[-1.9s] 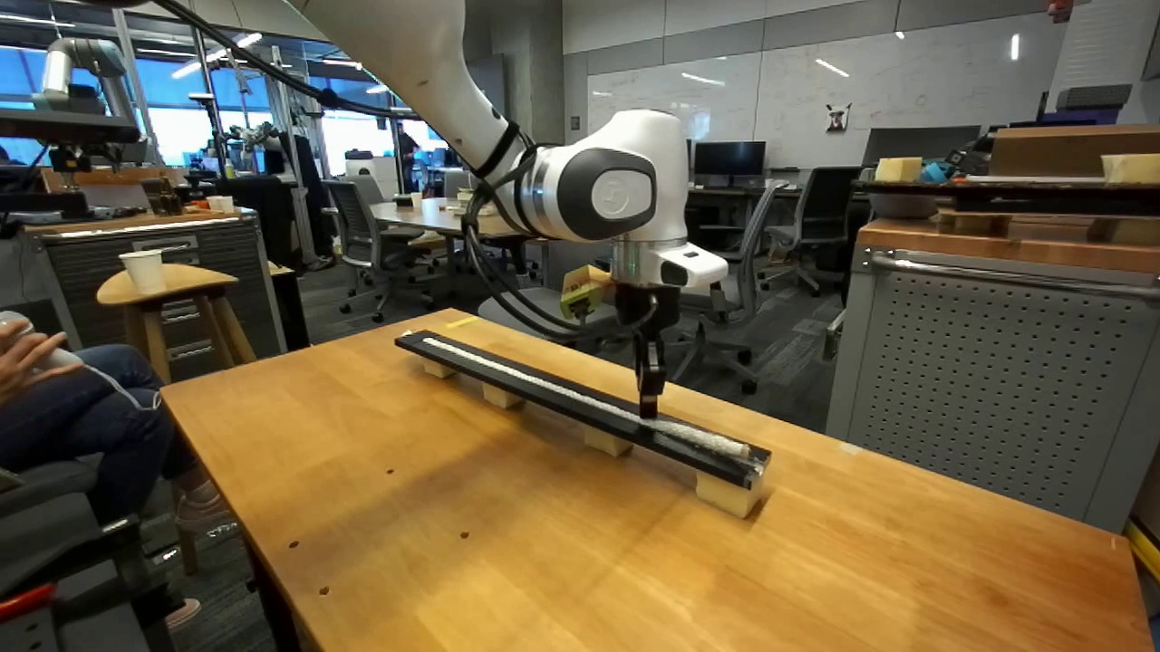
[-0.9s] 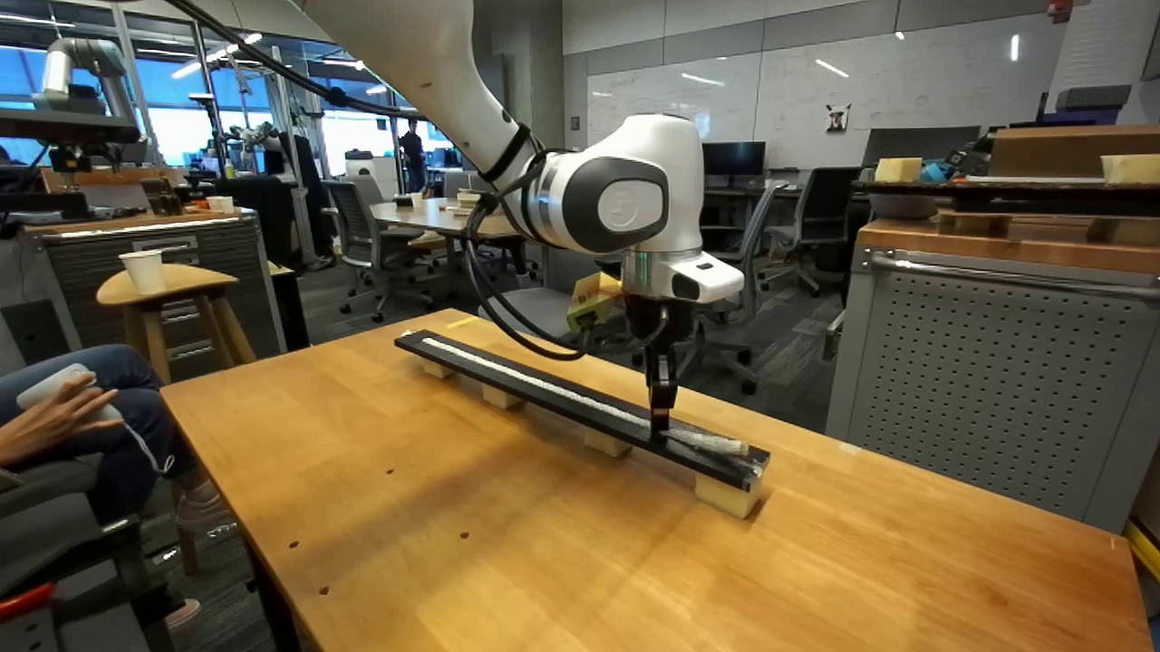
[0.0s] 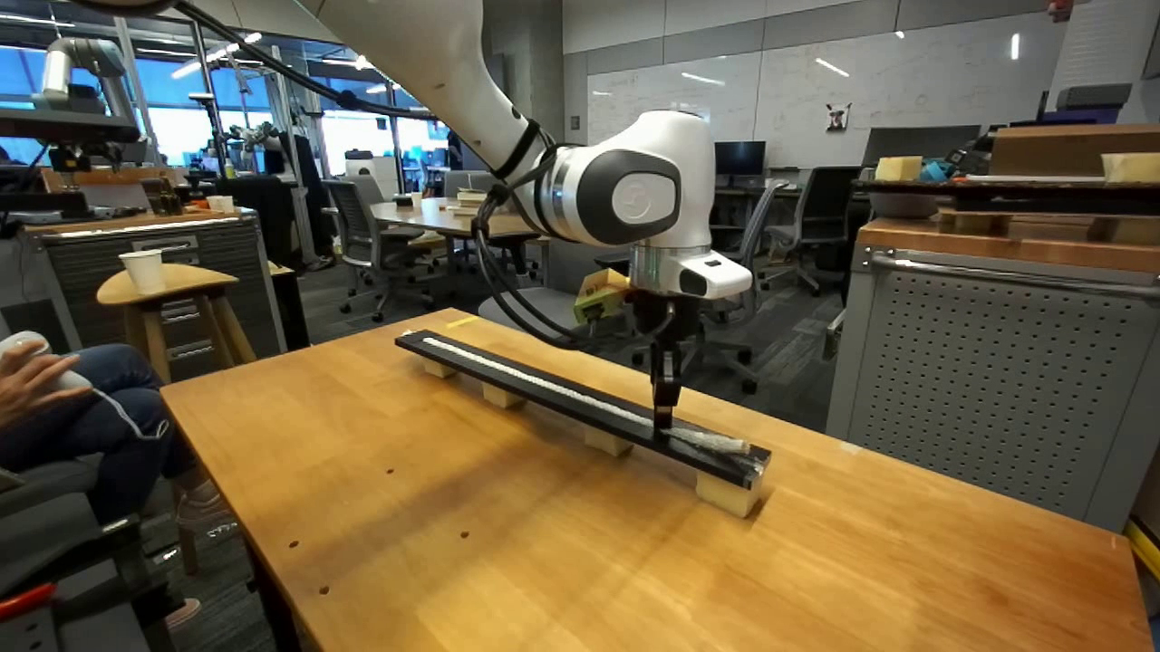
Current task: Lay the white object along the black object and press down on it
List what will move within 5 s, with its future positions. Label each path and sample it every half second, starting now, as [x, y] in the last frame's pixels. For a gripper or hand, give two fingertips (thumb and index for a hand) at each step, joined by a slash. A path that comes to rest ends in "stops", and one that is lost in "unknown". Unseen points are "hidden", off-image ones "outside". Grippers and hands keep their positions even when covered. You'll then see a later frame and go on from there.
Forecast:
human hand: [42, 342]/[78, 357] [42, 346]/[80, 360] [37, 347]/[76, 360] [32, 347]/[71, 360] [27, 347]/[67, 360] [24, 343]/[64, 355] [62, 372]/[98, 387] [104, 403]/[134, 421] [84, 391]/[116, 409] [48, 369]/[85, 386] [43, 364]/[82, 381]
gripper: [664, 430]/[664, 429] [682, 429]/[682, 429] [687, 439]/[687, 439] [684, 443]/[684, 442] [687, 441]/[687, 440] [695, 433]/[696, 432] [704, 434]/[704, 434] [700, 446]/[700, 445] [701, 450]/[701, 449] [704, 448]/[704, 447] [723, 449]/[724, 448]

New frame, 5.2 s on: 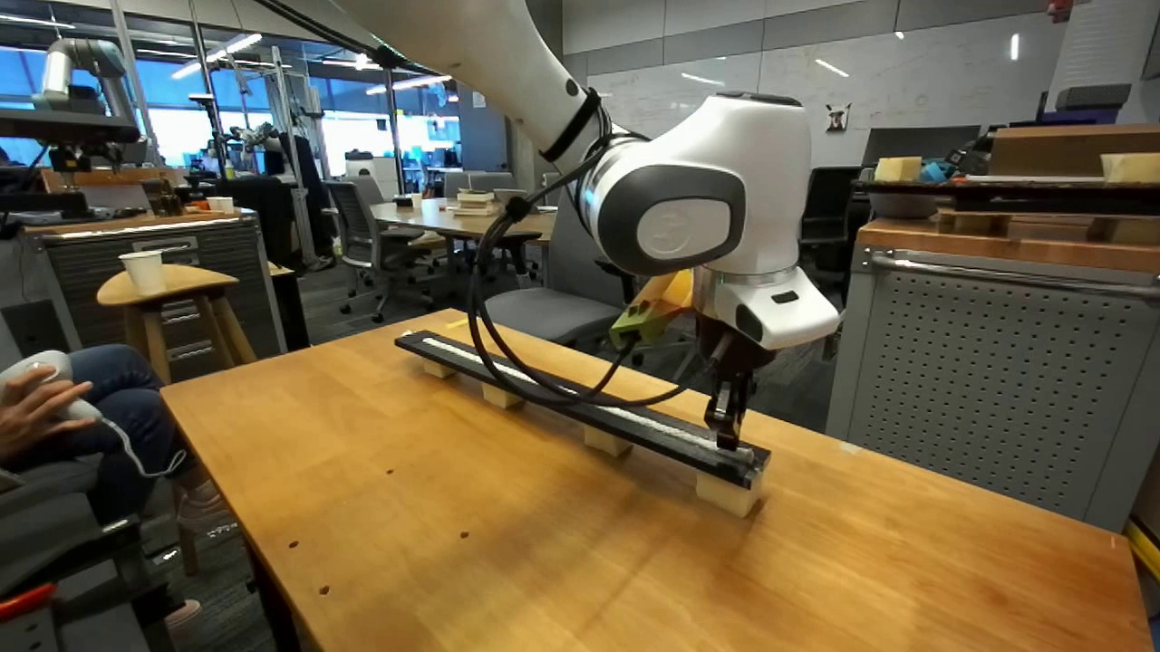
human hand: [53, 368]/[91, 386] [83, 359]/[120, 376] [103, 384]/[136, 400] [105, 399]/[136, 416] [88, 390]/[121, 410] [80, 380]/[114, 398] [88, 382]/[121, 401] [108, 397]/[139, 416] [81, 362]/[113, 380] [40, 309]/[78, 327] [31, 278]/[68, 298]
gripper: [728, 450]/[728, 449] [726, 446]/[726, 445] [729, 439]/[729, 438] [720, 452]/[720, 452] [721, 453]/[721, 452] [728, 453]/[728, 452] [746, 457]/[747, 457] [744, 463]/[744, 463] [744, 462]/[744, 461] [726, 433]/[726, 433] [668, 391]/[668, 391]

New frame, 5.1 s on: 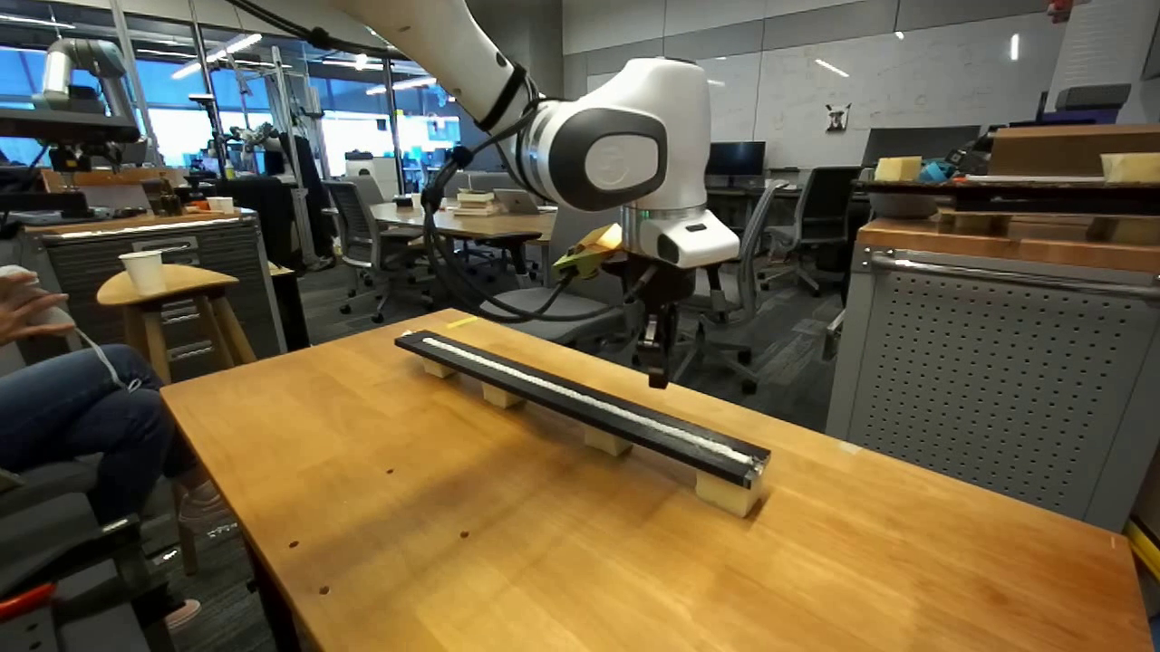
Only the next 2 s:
human hand: [31, 275]/[67, 295] [10, 260]/[36, 266] [0, 264]/[18, 275] outside outside
gripper: [660, 388]/[660, 388] [617, 368]/[617, 368] [577, 349]/[577, 347] [526, 353]/[527, 343] [525, 353]/[525, 342]

